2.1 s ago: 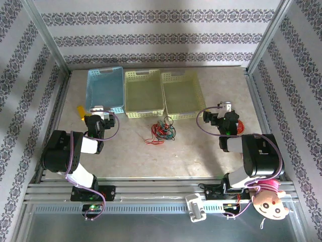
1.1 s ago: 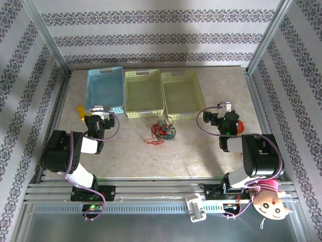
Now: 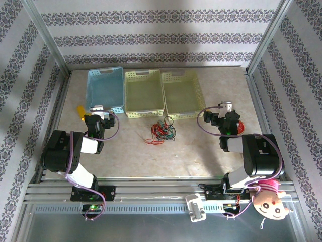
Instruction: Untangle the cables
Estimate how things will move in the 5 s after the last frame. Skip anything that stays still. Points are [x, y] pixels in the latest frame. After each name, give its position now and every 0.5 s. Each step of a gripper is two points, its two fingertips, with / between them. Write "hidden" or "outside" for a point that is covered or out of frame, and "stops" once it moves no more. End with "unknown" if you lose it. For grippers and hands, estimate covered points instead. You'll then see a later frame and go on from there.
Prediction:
red cable: [158, 131] [158, 131] [158, 131] [158, 131] [160, 131] [166, 128] [172, 126] [176, 121] [178, 118] [179, 117] [180, 116]
short green cable: [163, 129] [163, 129] [163, 129] [163, 129] [163, 129] [167, 129] [171, 128] [172, 126] [174, 125] [175, 124] [177, 123]
red cable: [155, 137] [155, 137] [155, 137] [155, 137] [157, 137] [164, 138] [172, 139] [176, 138] [177, 137] [179, 138] [181, 138]
red cable: [157, 136] [157, 136] [157, 136] [157, 136] [158, 136] [164, 136] [171, 136] [174, 135] [175, 135] [177, 136] [179, 136]
bundle of black and green cables: [166, 130] [166, 130] [166, 130] [166, 130] [166, 130] [168, 130] [171, 130] [172, 130] [173, 130] [175, 130] [177, 129]
robot's left gripper: [92, 113]/[110, 113] [79, 103]/[98, 97] [128, 118]/[146, 119] [136, 122]/[152, 121] [142, 124]/[158, 124] [149, 126]/[163, 126] [152, 126]/[164, 126] [159, 127]/[161, 127] [152, 129]/[161, 130] [157, 130]/[169, 134] [163, 131]/[174, 136]
robot's right gripper: [208, 109]/[225, 109] [210, 93]/[227, 95] [168, 127]/[178, 123] [162, 119]/[167, 118] [165, 122]/[165, 122] [171, 119]/[171, 119] [177, 108]/[177, 108] [183, 102]/[183, 102] [187, 99]/[187, 99] [190, 91]/[190, 91] [188, 92]/[188, 92]

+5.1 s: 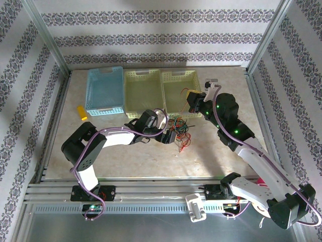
red cable: [180, 116] [184, 112] [188, 107] [197, 103] [203, 102] [211, 107] [218, 113] [222, 118] [208, 116] [194, 115] [192, 114]
short green cable: [177, 123] [178, 121] [179, 118] [178, 115] [182, 113] [195, 118] [209, 126] [217, 133] [200, 133] [183, 134] [179, 134]
red cable: [182, 138] [181, 138] [180, 138] [169, 139] [159, 143] [153, 144] [148, 145] stops
red cable: [180, 136] [179, 135] [179, 135] [168, 138] [158, 141] [152, 142] [147, 142] stops
bundle of black and green cables: [178, 129] [177, 128] [177, 127] [172, 128] [163, 130] [156, 131] [151, 132] stops
robot's left gripper: [164, 132]/[175, 137] [166, 129]/[177, 133] [162, 128]/[171, 130] [160, 130]/[160, 130] [153, 134]/[153, 134] [129, 137]/[130, 137] [122, 137]/[122, 136] [135, 133]/[147, 134] [146, 125]/[159, 130] [167, 131]/[178, 139] [172, 134]/[182, 143]
robot's right gripper: [188, 92]/[188, 92] [189, 92]/[189, 92] [209, 85]/[209, 85] [226, 78]/[226, 78] [237, 78]/[237, 78] [253, 88]/[253, 88] [257, 95]/[257, 95] [231, 84]/[231, 84] [201, 88]/[201, 88] [199, 91]/[199, 91] [205, 92]/[205, 92]

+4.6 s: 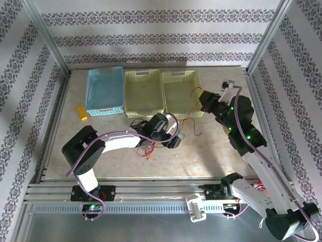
red cable: [192, 114] [193, 114] [194, 113] [197, 118] [197, 118] [193, 101] [221, 83] [209, 69] [183, 83] [182, 93] [181, 99]
short green cable: [180, 134] [179, 134] [179, 134] [168, 139] [145, 130] [134, 126] [126, 126] [130, 123] [137, 124] [143, 123] [150, 123]
robot's left gripper: [169, 132]/[179, 141] [173, 133]/[183, 142] [180, 138]/[180, 138] [167, 142]/[168, 142] [147, 135]/[147, 135] [136, 126]/[137, 126] [126, 129]/[126, 129] [130, 125]/[130, 125] [135, 127]/[135, 127] [141, 125]/[141, 125] [152, 126]/[152, 126]
robot's right gripper: [201, 91]/[201, 91] [205, 92]/[205, 92] [209, 91]/[209, 91] [232, 93]/[232, 93] [251, 96]/[251, 96] [247, 77]/[247, 77] [258, 54]/[258, 54] [231, 34]/[231, 34] [195, 47]/[195, 47] [188, 88]/[188, 88] [186, 93]/[199, 96]

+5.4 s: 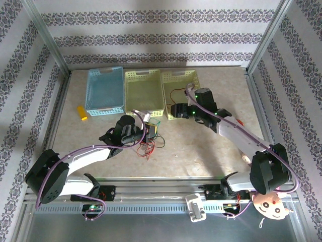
short green cable: [156, 124] [159, 126] [163, 126] [169, 121] [174, 117] [163, 109] [152, 100] [145, 96] [147, 98] stops
robot's left gripper: [156, 127]/[156, 127] [161, 130]/[161, 130] [162, 131]/[163, 131] [160, 127]/[160, 127] [159, 126]/[159, 126] [141, 125]/[153, 129] [99, 120]/[117, 114] [106, 121]/[124, 117] [118, 123]/[135, 121] [127, 130]/[142, 129] [116, 134]/[131, 128]
robot's right gripper: [171, 109]/[182, 109] [158, 122]/[164, 119] [160, 122]/[160, 122] [187, 110]/[187, 110] [196, 110]/[196, 110] [199, 101]/[199, 101] [171, 77]/[171, 77] [154, 82]/[159, 83] [158, 86]/[167, 86] [150, 137]/[157, 133] [145, 149]/[150, 144]

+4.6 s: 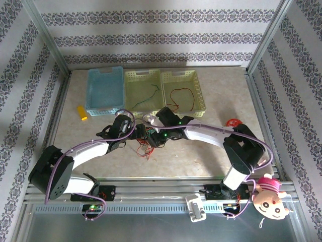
red cable: [146, 145] [146, 145] [148, 139] [149, 132] [157, 120] [173, 100] [196, 76] [210, 59] [192, 72] [181, 82] [172, 92]
robot's left gripper: [128, 131]/[143, 129] [113, 133]/[128, 126] [111, 132]/[127, 125] [126, 131]/[141, 127] [138, 131]/[149, 130] [138, 132]/[149, 130] [138, 132]/[149, 131] [138, 132]/[150, 131] [138, 132]/[152, 131] [138, 131]/[153, 131] [135, 126]/[150, 124]
robot's right gripper: [150, 143]/[155, 138] [145, 149]/[149, 145] [146, 148]/[147, 147] [154, 129]/[154, 129] [163, 112]/[163, 112] [184, 91]/[184, 90] [209, 67]/[209, 67] [213, 53]/[213, 53] [196, 60]/[196, 60] [182, 93]/[189, 93] [171, 108]/[179, 106]

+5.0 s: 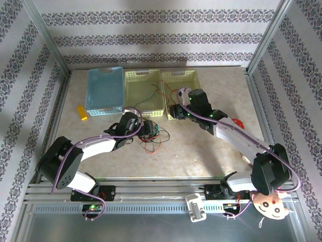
red cable: [172, 92] [172, 92] [172, 92] [172, 92] [175, 94] [179, 96] stops
red cable: [149, 140] [149, 140] [149, 140] [149, 140] [149, 140] [149, 140] [151, 137] [152, 133] [154, 130] [167, 113] [181, 95]
robot's left gripper: [135, 126]/[150, 124] [123, 128]/[139, 123] [122, 130]/[138, 125] [121, 130]/[137, 125] [122, 131]/[138, 126] [126, 128]/[142, 124] [125, 129]/[141, 124] [126, 130]/[142, 126] [132, 132]/[148, 129] stops
robot's right gripper: [172, 108]/[179, 106] [155, 92]/[162, 90] [154, 92]/[160, 90] [157, 92]/[157, 92] [174, 84]/[174, 84] [172, 97]/[179, 96] [157, 127]/[163, 123] [158, 142]/[161, 140] [160, 128]/[160, 128] [177, 101]/[177, 101] [200, 78]/[200, 78]

